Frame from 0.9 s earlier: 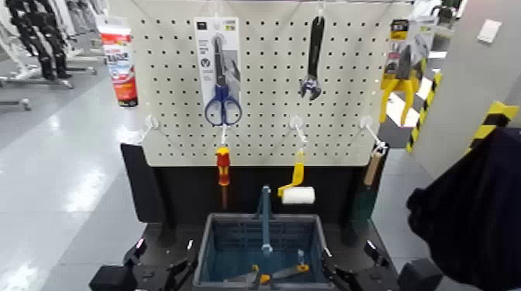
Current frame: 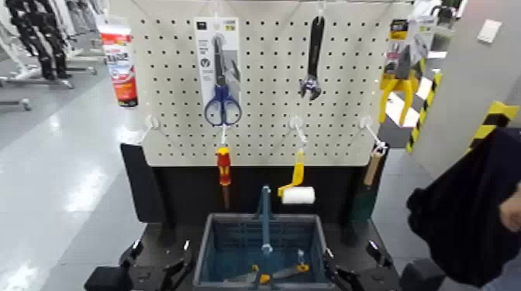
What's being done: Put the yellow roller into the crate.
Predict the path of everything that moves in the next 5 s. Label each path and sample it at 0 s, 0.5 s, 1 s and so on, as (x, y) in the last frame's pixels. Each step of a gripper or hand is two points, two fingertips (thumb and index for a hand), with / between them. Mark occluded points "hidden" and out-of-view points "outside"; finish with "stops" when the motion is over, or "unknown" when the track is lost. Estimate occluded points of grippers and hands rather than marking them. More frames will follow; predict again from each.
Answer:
human hand: (502, 219)/(511, 229) (470, 207)/(479, 218) (487, 212)/(496, 224) (490, 213)/(500, 225) (486, 209)/(496, 223) (485, 208)/(496, 223) (486, 208)/(497, 223) (487, 206)/(498, 220) (494, 208)/(505, 221) (479, 208)/(488, 221) (485, 216)/(494, 228)
robot's right gripper: (326, 256)/(369, 247) (324, 252)/(364, 240) (319, 225)/(352, 206) (316, 207)/(344, 185) (313, 198)/(336, 174) (299, 191)/(320, 167) (291, 187)/(308, 167) (288, 180)/(292, 175) (292, 176)/(293, 175) stops

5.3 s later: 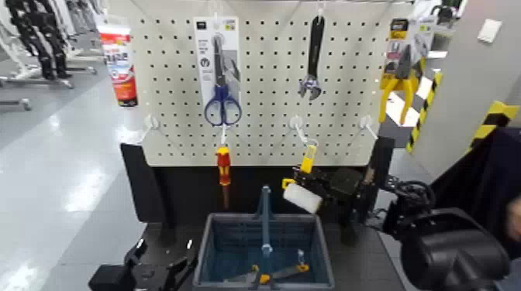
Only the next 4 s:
yellow paint roller: (304, 184) (304, 197) (305, 210) (294, 223) (283, 236) (275, 255) (272, 277) stops
robot's right gripper: (296, 173)/(296, 173) (297, 173)/(298, 172) (299, 196)/(299, 196) (294, 216)/(294, 216) (275, 228)/(276, 228) (267, 235)/(275, 227) (276, 239)/(296, 217) (299, 233)/(327, 211) (317, 239)/(354, 224)

